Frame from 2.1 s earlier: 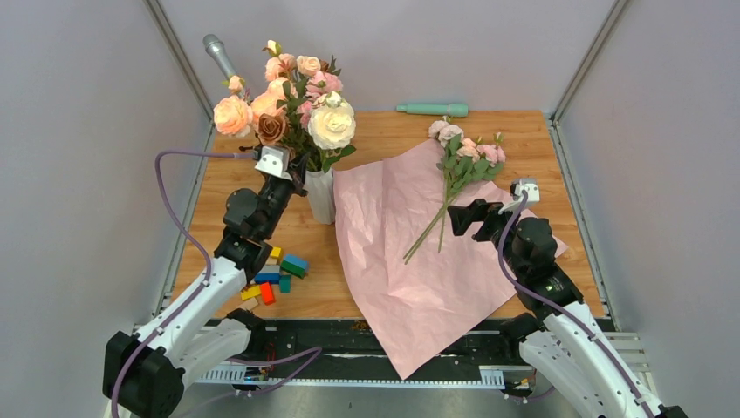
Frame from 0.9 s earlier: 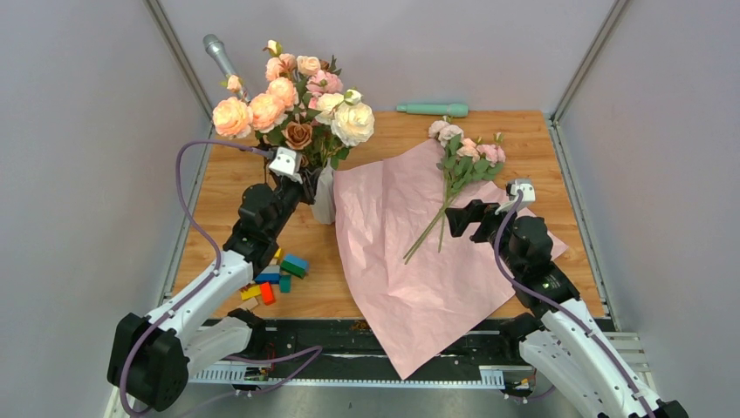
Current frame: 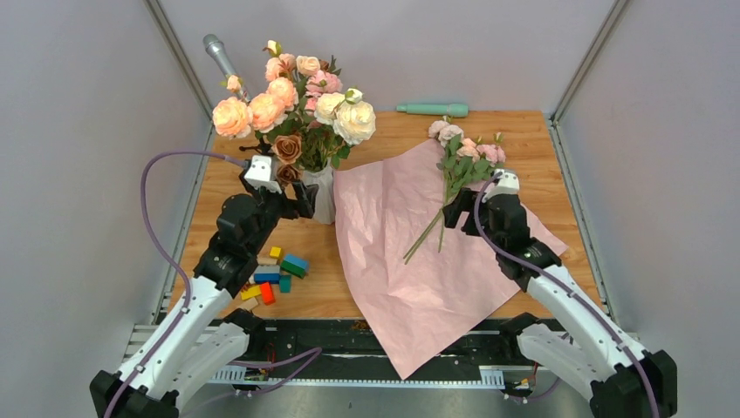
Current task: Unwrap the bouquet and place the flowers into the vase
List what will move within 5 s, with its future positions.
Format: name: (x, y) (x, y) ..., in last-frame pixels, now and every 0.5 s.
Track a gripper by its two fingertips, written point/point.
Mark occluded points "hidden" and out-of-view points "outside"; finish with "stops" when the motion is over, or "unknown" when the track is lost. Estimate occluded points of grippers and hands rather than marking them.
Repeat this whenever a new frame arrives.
pink rose stem: (472, 181) (472, 181) (472, 181) (472, 181) (472, 181) (476, 179) (495, 170) (500, 141) (434, 133) (373, 151) (359, 154)
robot's left gripper: (282, 179)/(315, 184) (289, 194)/(320, 207) (285, 197)/(317, 210) (285, 197)/(317, 211) (285, 197)/(317, 211) (286, 197)/(317, 211) (287, 199)/(319, 213) (310, 201)/(336, 214) (347, 208)/(364, 226) (355, 192)/(368, 213) (363, 196)/(368, 208)
robot's right gripper: (445, 209)/(474, 213) (449, 210)/(466, 218) (448, 200)/(458, 205) (448, 200)/(455, 204) (451, 199)/(454, 201) (458, 197)/(459, 198) (471, 199)/(473, 200) (476, 178)/(478, 178) (422, 195)/(424, 193) (373, 228)/(374, 225) (365, 232)/(365, 230)

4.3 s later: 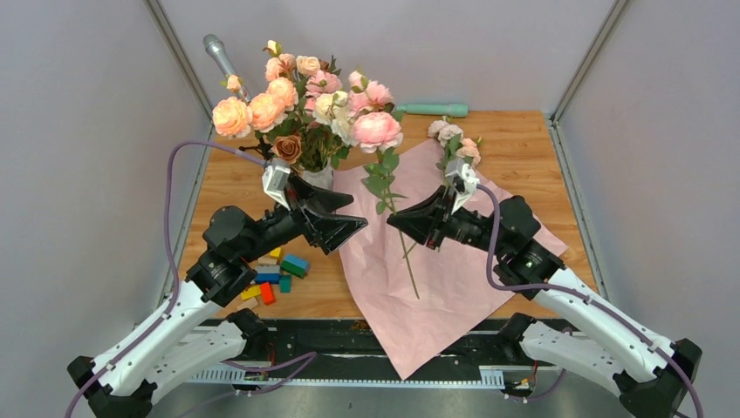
pink rose stem: (379, 149) (365, 152) (351, 156) (336, 149) (319, 123) (302, 97) (295, 86) (299, 88) (302, 91) (305, 96) (306, 105)
robot's left gripper: (352, 197)/(366, 218) (359, 193)/(369, 211) (366, 202)/(366, 202) (358, 192)/(358, 192) (326, 162)/(326, 162) (311, 128)/(311, 128) (311, 101)/(311, 101) (312, 101)/(312, 101) (318, 115)/(318, 115) (317, 124)/(317, 124) (316, 130)/(316, 130)
robot's right gripper: (389, 217)/(390, 214) (365, 232)/(366, 229) (365, 232)/(365, 229) (367, 236)/(379, 210) (403, 208)/(432, 185) (436, 192)/(469, 182) (437, 197)/(469, 188) (437, 200)/(468, 192) stops

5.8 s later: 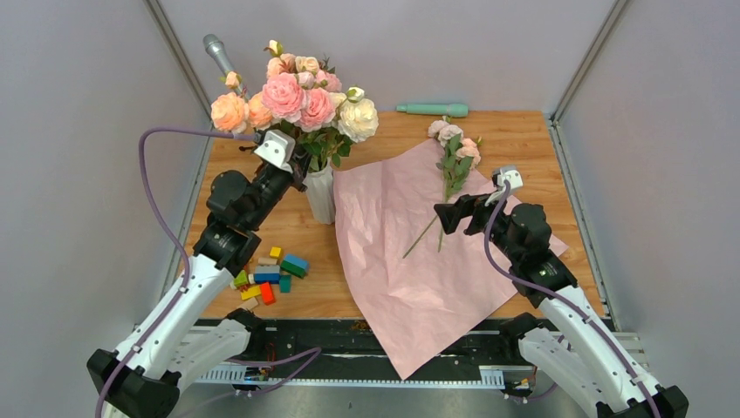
pink rose stem: (303, 119) (301, 122) (301, 128) (301, 136) (303, 141) stops
robot's left gripper: (315, 142)/(315, 142) (314, 147)/(314, 147) (316, 154)/(316, 154) (315, 159)/(318, 160) (302, 164)/(324, 174) (293, 176)/(325, 192) (297, 190)/(327, 207) stops
robot's right gripper: (436, 205)/(466, 197) (435, 206)/(465, 199) (435, 207)/(464, 199) (435, 206)/(464, 198) (435, 206)/(464, 198) (444, 204)/(470, 207) (446, 219)/(459, 223) (440, 212)/(447, 214) stops

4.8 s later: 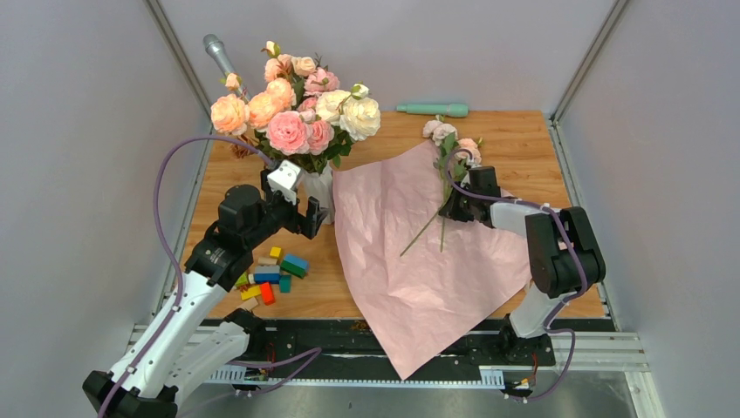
pale blush rose stem: (443, 162) (448, 151) (439, 114) (399, 88) (338, 100) (327, 109) (317, 117) (317, 126) (317, 134) (291, 134) (253, 132)
robot's left gripper: (298, 191)/(328, 209) (299, 193)/(328, 210) (310, 193)/(336, 207) (331, 165)/(349, 191) (344, 147)/(360, 173) (343, 143)/(355, 165) (348, 153)/(348, 153) (349, 155)/(349, 155) (344, 166)/(344, 166) (309, 162)/(309, 162) (281, 144)/(281, 144)
robot's right gripper: (441, 212)/(443, 213) (445, 207)/(446, 208) (447, 189)/(449, 189) (412, 202)/(413, 201) (379, 221)/(379, 219) (374, 224)/(374, 222) (372, 226)/(373, 224) (370, 234)/(381, 208) (385, 220)/(409, 188) (402, 205)/(434, 185) (413, 206)/(446, 189)

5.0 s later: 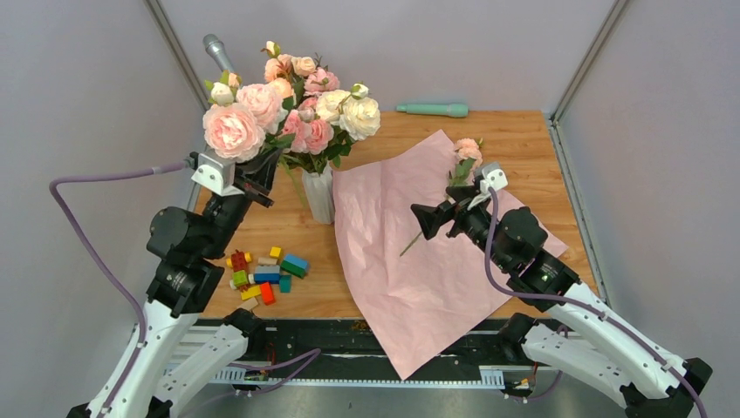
pale blush rose stem: (254, 132) (226, 128) (202, 125) (207, 123) (213, 130) (222, 135) (231, 140) (240, 143) stops
robot's left gripper: (280, 143)/(280, 143) (256, 126)/(256, 126) (250, 125)/(250, 125) (254, 121)/(254, 121) (257, 128)/(257, 128) (263, 134)/(263, 134) (265, 135)/(265, 135) (276, 143)/(276, 143) stops
robot's right gripper: (413, 206)/(446, 189) (415, 207)/(448, 191) (419, 206)/(452, 191) (418, 208)/(452, 193) (419, 209)/(453, 194) (419, 209)/(453, 194) (419, 209)/(452, 194) (417, 209)/(450, 194) (398, 209)/(427, 189) (344, 191)/(368, 168) (317, 173)/(338, 152)

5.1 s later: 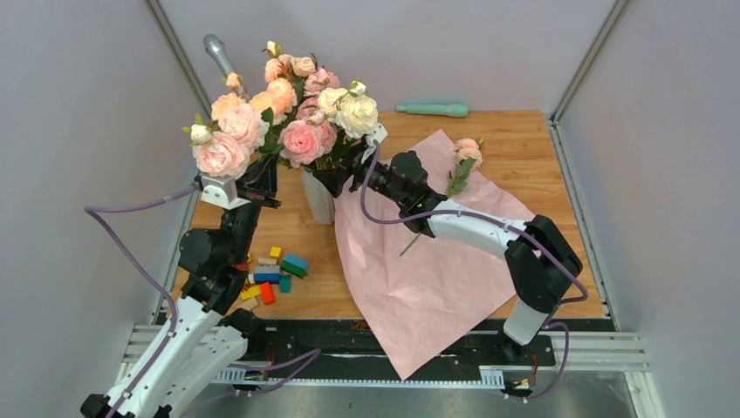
pink rose stem: (310, 149) (311, 147) (320, 129) (320, 130) (319, 131) (321, 132) (321, 132) (321, 133) (318, 135) (314, 139) (311, 142)
pale blush rose stem: (238, 148) (238, 150) (243, 147) (252, 140) (256, 135) (269, 120) (281, 121) (284, 126) (281, 130) (276, 134) (272, 139)
cream rose stem: (345, 124) (343, 122) (357, 114) (356, 118) (355, 120) (355, 123) (355, 124) (355, 124) (352, 125) stops
robot's left gripper: (276, 148)/(276, 148) (277, 151)/(277, 151) (279, 150)/(279, 150) (291, 139)/(291, 139) (292, 137)/(292, 137) (299, 135)/(299, 135) (306, 140)/(306, 140) (308, 148)/(308, 148) (302, 159)/(313, 162) (290, 165)/(316, 173) (282, 169)/(315, 177)
robot's right gripper: (315, 171)/(336, 152) (313, 162)/(326, 152) (321, 155)/(323, 153) (321, 155)/(324, 153) (320, 157)/(323, 155) (318, 159)/(321, 157) (318, 159)/(321, 157) (319, 158)/(321, 157) (318, 159)/(321, 157) (313, 167)/(321, 161) (309, 177)/(328, 162)

